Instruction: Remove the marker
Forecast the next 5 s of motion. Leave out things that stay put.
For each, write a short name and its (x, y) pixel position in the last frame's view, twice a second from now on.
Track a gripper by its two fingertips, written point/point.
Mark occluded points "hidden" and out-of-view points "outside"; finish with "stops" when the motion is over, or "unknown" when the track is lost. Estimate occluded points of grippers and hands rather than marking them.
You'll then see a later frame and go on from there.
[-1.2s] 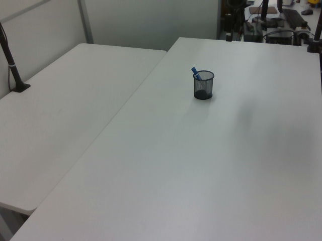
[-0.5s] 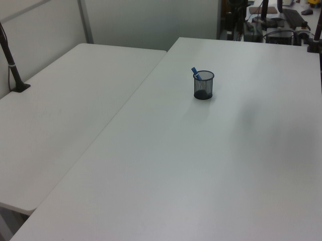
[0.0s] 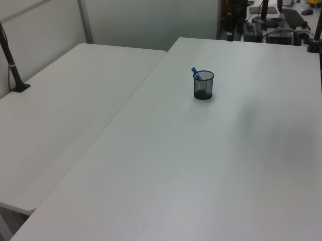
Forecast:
blue and white marker: (201, 82) (201, 82) (201, 82) (201, 82) (201, 82) (202, 82) (200, 72) (211, 62) (230, 69) (242, 94) (247, 106)
gripper: (239, 33)/(231, 41) (239, 35)/(230, 43) (224, 43)/(216, 51) (205, 56)/(197, 65) (199, 65)/(193, 73) (195, 70)/(193, 73) (191, 63)/(190, 65) (198, 30)/(196, 32) (218, 56)/(217, 58) (234, 86)/(233, 88) (236, 96)/(235, 101)

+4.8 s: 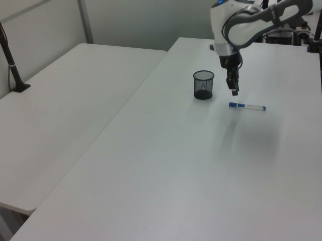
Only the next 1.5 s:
gripper: (236, 92)/(236, 95) (233, 96)/(231, 102) (227, 65)/(222, 75) (241, 41)/(234, 51)

